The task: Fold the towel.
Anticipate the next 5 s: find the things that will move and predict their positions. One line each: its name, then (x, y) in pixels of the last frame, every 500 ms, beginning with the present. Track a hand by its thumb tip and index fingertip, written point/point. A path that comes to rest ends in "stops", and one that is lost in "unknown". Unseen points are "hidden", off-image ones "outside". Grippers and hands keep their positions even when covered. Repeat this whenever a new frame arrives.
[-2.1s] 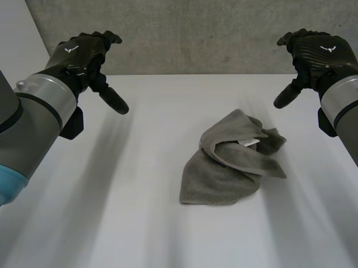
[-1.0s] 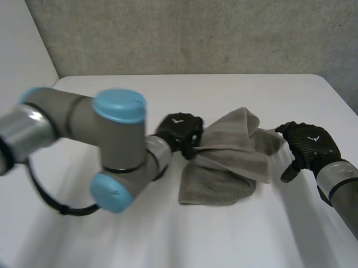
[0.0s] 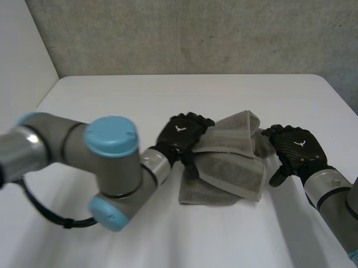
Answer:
gray towel: (227, 160) (202, 158) (171, 165) (146, 171) (146, 170) (146, 164) (152, 159) (157, 153) (163, 127) (190, 126) (200, 156)
left robot hand: (195, 178)/(214, 124) (158, 156)/(165, 136) (108, 164)/(119, 125) (69, 174)/(84, 119) (82, 194)/(96, 138) (103, 208)/(118, 164) (93, 186)/(101, 168) (75, 178)/(85, 158) (59, 128)/(68, 106) (58, 115)/(68, 90) (86, 146)/(103, 127)
right robot hand: (271, 185)/(262, 133) (270, 186)/(261, 135) (256, 186)/(241, 135) (244, 190)/(223, 144) (241, 203)/(215, 170) (244, 168)/(233, 153) (260, 160)/(252, 150) (273, 151)/(265, 139) (292, 94)/(282, 81) (291, 78)/(280, 68) (254, 112)/(245, 104)

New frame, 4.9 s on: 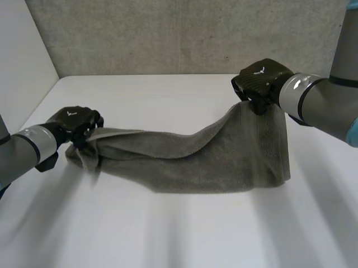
gray towel: (201, 155) (196, 160) (194, 161) (171, 65) (159, 53) (166, 124) (173, 132) (180, 139) (185, 144) stops
left robot hand: (84, 146)/(100, 128) (96, 145)/(116, 126) (101, 150)/(112, 133) (80, 20)/(84, 4) (67, 31)/(70, 13) (83, 142)/(89, 129) (89, 137)/(99, 122) (96, 132)/(108, 115) (107, 126)/(123, 106) (101, 119)/(115, 72) (90, 146)/(100, 91)
right robot hand: (253, 109)/(244, 100) (255, 126)/(245, 116) (254, 132)/(243, 123) (268, 0)/(260, 0) (259, 13)/(251, 1) (251, 140)/(241, 128) (262, 133)/(252, 122) (273, 126)/(262, 115) (268, 118)/(258, 106) (273, 100)/(256, 58) (284, 162)/(262, 119)

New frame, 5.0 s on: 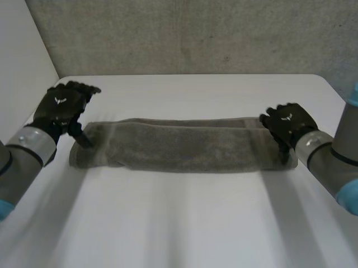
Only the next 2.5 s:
gray towel: (185, 146) (208, 146) (211, 147) (200, 148) (189, 149) (174, 149)
left robot hand: (90, 146)/(100, 91) (96, 157)/(105, 101) (101, 164)/(110, 106) (105, 166)/(115, 109) (109, 165)/(119, 106) (110, 144)/(118, 83)
right robot hand: (284, 162)/(262, 119) (322, 143)/(313, 121) (315, 148)/(308, 132) (277, 169)/(265, 147) (235, 185)/(218, 160) (173, 182)/(156, 162)

